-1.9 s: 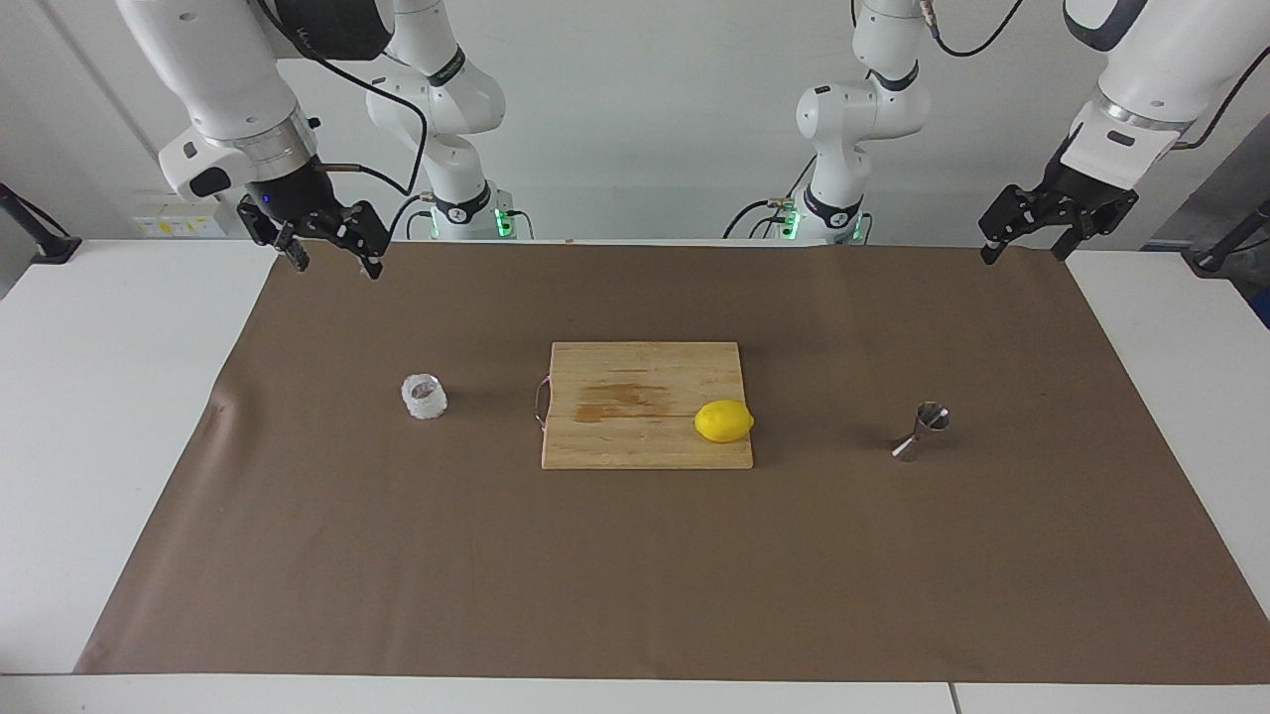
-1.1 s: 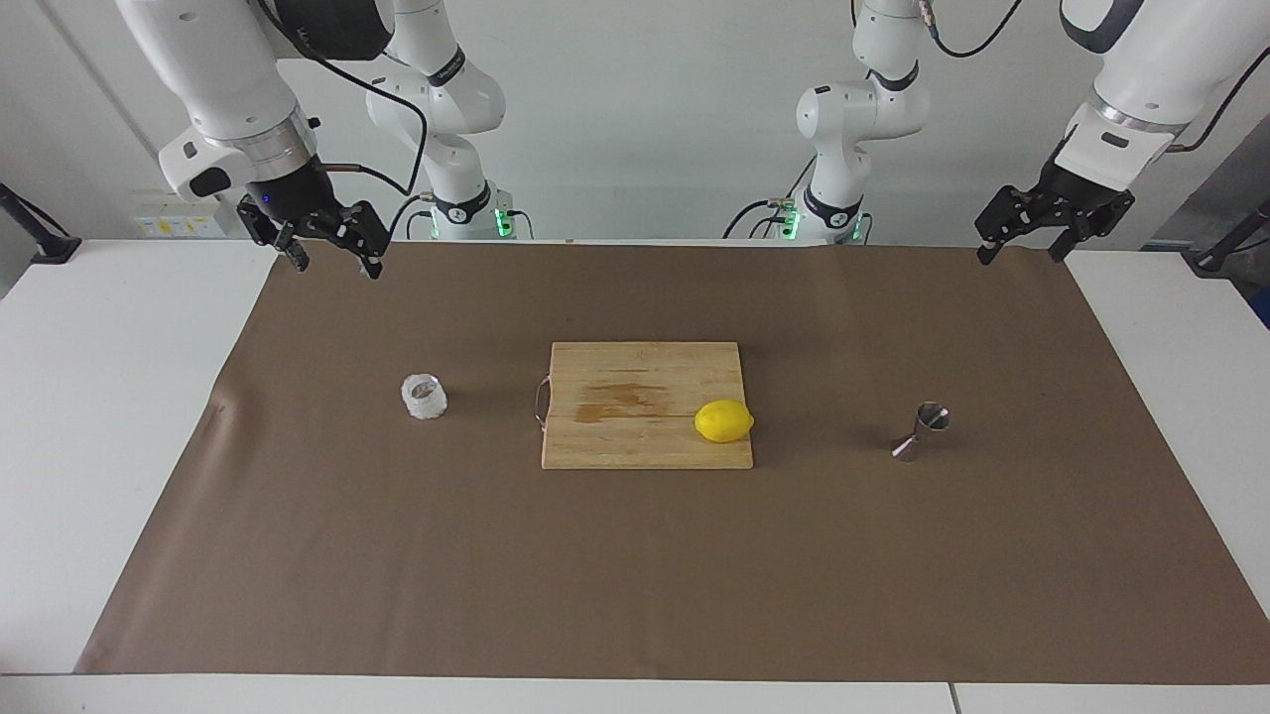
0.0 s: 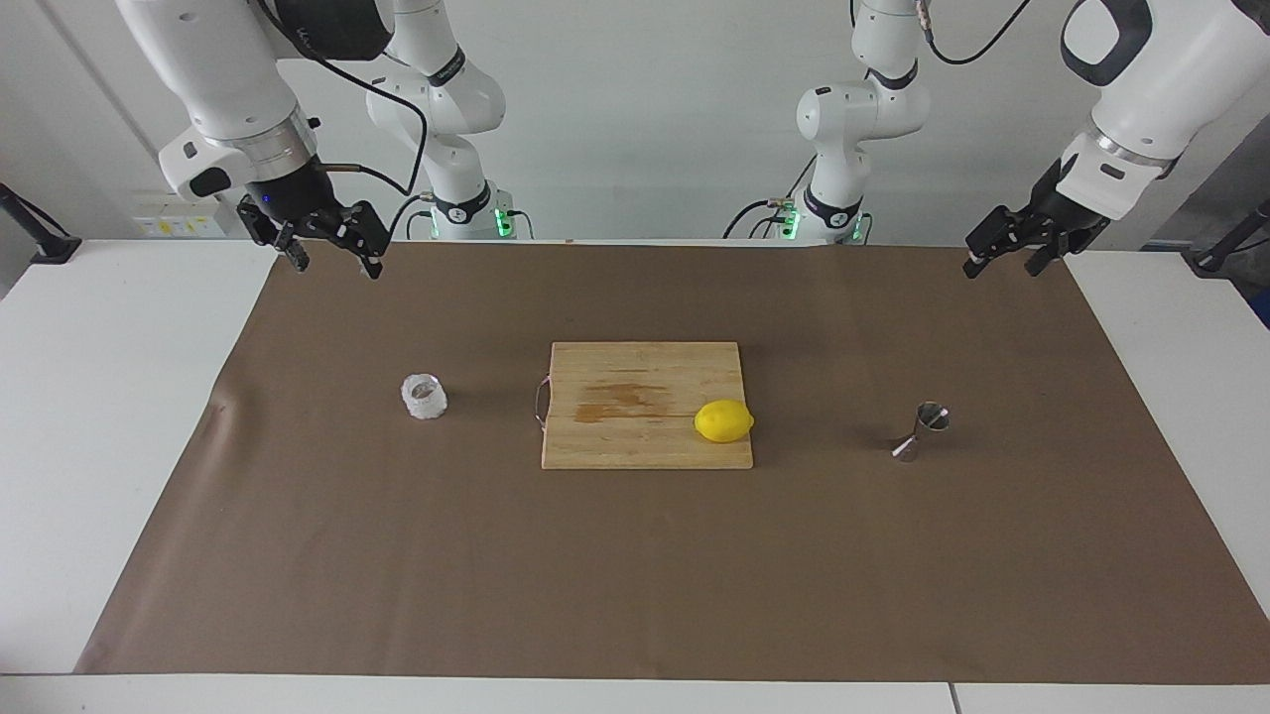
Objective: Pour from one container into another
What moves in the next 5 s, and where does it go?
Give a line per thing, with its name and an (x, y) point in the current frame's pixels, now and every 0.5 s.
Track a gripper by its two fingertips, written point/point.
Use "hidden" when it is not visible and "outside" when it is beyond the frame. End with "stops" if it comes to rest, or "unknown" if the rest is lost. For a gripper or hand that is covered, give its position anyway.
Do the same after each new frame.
robot's left gripper: (973, 273)/(1029, 271) (956, 329)/(990, 316) (943, 345)/(957, 313) (943, 379)/(942, 335) (958, 397)/(946, 350) (972, 424)/(953, 375) (965, 437)/(946, 387) (954, 445)/(936, 394) (943, 451)/(926, 400) stops

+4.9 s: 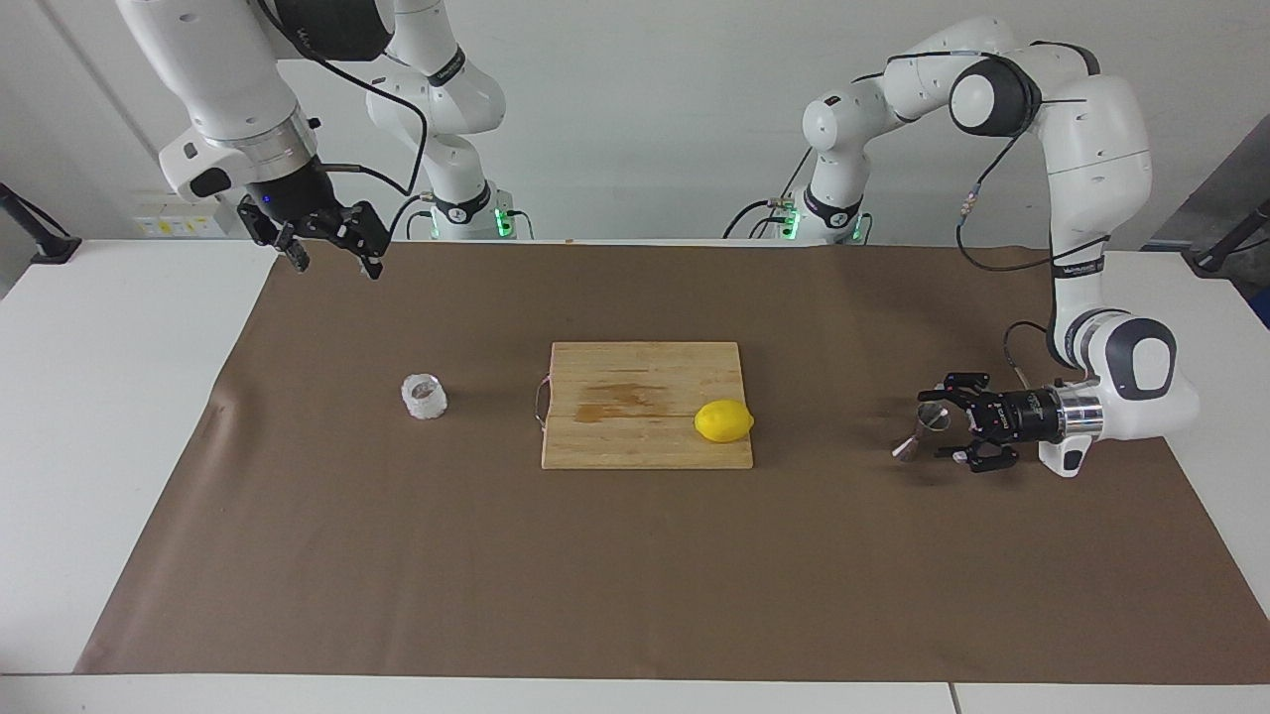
metal jigger: (921, 430) (921, 430) (921, 430) (921, 430) (918, 430) (892, 417) (848, 397) (752, 384) (655, 376) (604, 366) (588, 359)
robot's left gripper: (938, 452)/(922, 400) (940, 449)/(924, 398) (943, 447)/(927, 397) (937, 443)/(924, 401) (930, 436)/(922, 408) (911, 429)/(905, 400) (854, 398)/(853, 369) (751, 382)/(752, 353) (650, 381)/(651, 352) (599, 367)/(600, 340) (576, 356)/(576, 332)

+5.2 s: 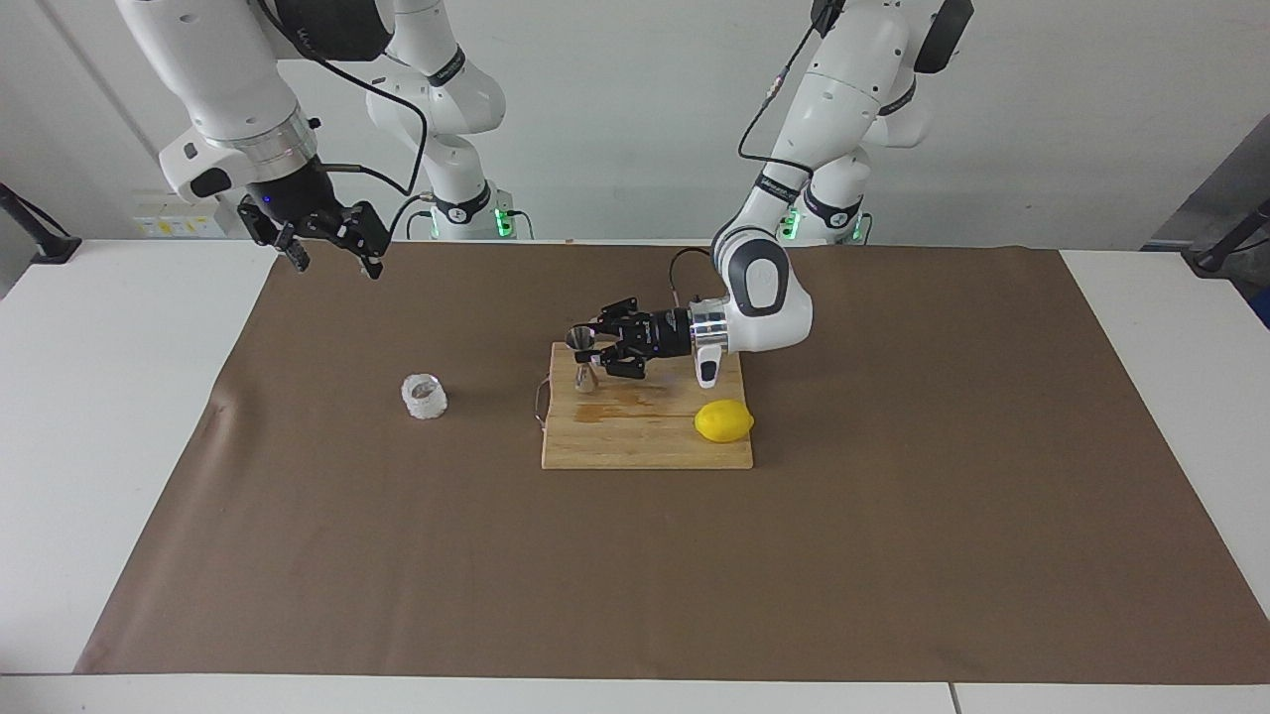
robot's left gripper: (576, 358)/(575, 334) (589, 375)/(584, 351) (589, 377)/(584, 353) (591, 379)/(585, 353) (611, 396)/(599, 351) (636, 395)/(630, 355) (682, 372)/(693, 346) (723, 381)/(752, 363) (755, 381)/(792, 367) (786, 375)/(835, 365) (866, 343)/(926, 342)
robot's right gripper: (307, 266)/(375, 272) (307, 266)/(375, 272) (318, 267)/(386, 272) (326, 285)/(395, 274) (327, 287)/(396, 270) (342, 314)/(400, 277) (359, 349)/(394, 300) (379, 379)/(401, 330) (388, 400)/(406, 354) (407, 412)/(423, 367) (418, 419)/(433, 376)

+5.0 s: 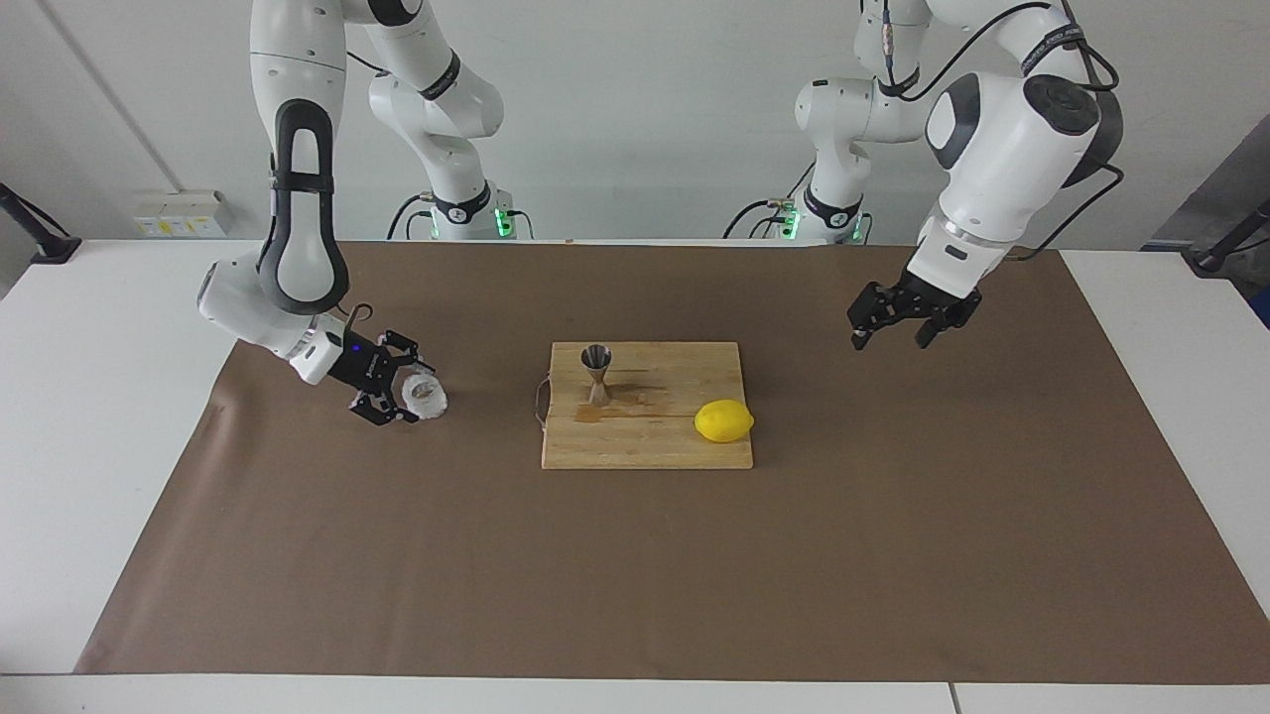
small clear glass cup: (425, 397) (428, 397) (450, 385) (484, 370) (525, 355) (554, 342) (566, 342) stops
robot's left gripper: (859, 345)/(918, 343) (940, 308)/(1009, 310) (977, 295)/(1046, 295) (972, 285)/(1040, 287) (965, 282)/(1033, 284) (969, 283)/(1037, 284) (969, 282)/(1037, 284) (976, 282)/(1044, 283) (969, 280)/(1036, 281) (982, 280)/(1049, 279) (978, 275)/(1046, 275)
robot's right gripper: (418, 419)/(433, 376) (428, 414)/(437, 390) (439, 408)/(449, 383) (484, 389)/(494, 362) (522, 374)/(532, 348) (547, 362)/(556, 337) (558, 363)/(564, 340) (562, 365)/(563, 343) (557, 369)/(554, 348) stops

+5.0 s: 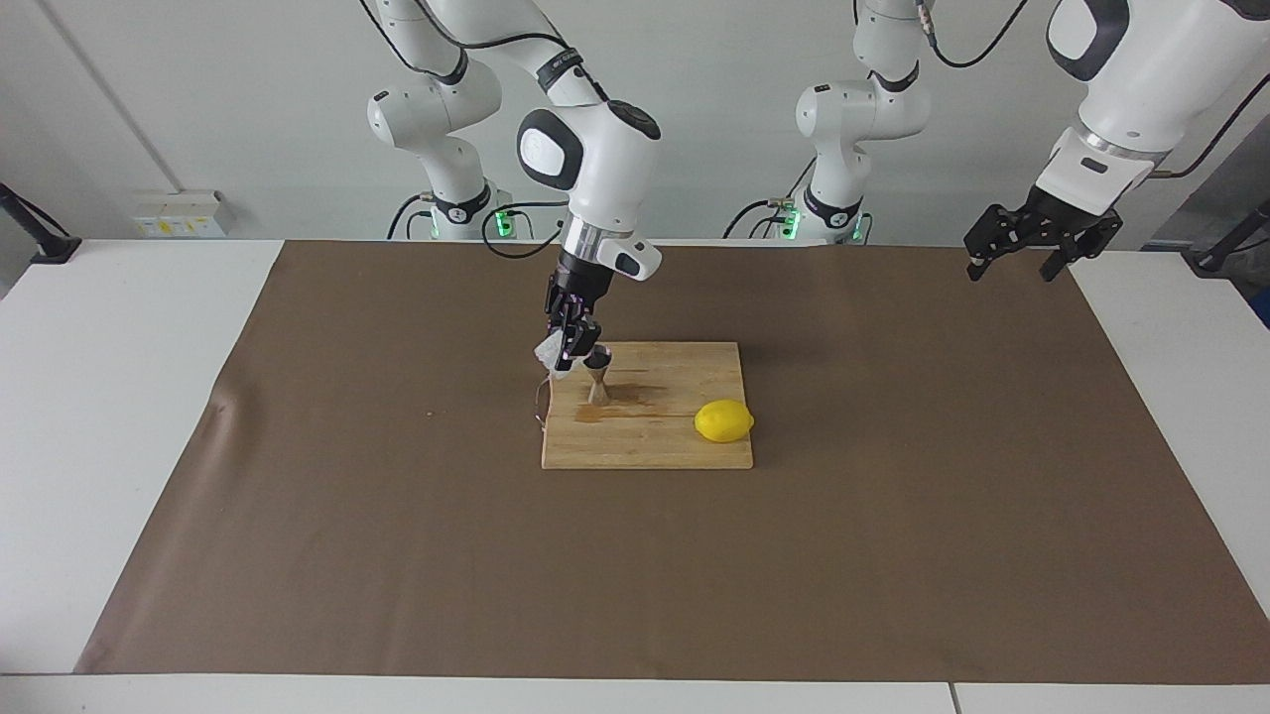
small clear glass cup: (562, 351) (568, 345) (561, 343) (558, 344) (541, 356) (498, 379) (458, 390) (428, 393) (414, 393) stops
robot's right gripper: (562, 368)/(552, 349) (568, 362)/(561, 343) (559, 359)/(556, 338) (556, 361)/(557, 339) (543, 372)/(546, 348) (494, 401)/(499, 376) (458, 409)/(465, 384) (427, 410)/(435, 386) (413, 410)/(422, 386) (407, 412)/(418, 385) (395, 417)/(415, 371)

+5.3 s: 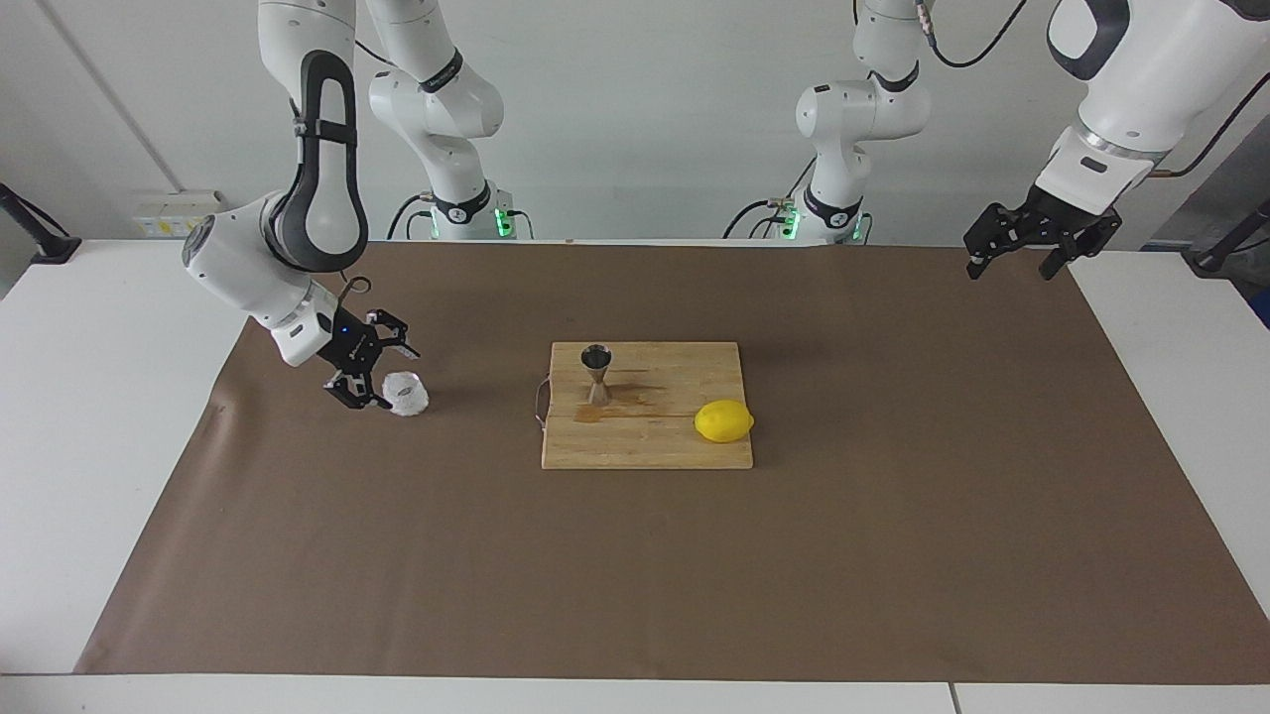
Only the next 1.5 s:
robot's right gripper: (391, 405)/(416, 359) (348, 357)/(396, 318) (314, 321)/(383, 309) (304, 273)/(371, 276)

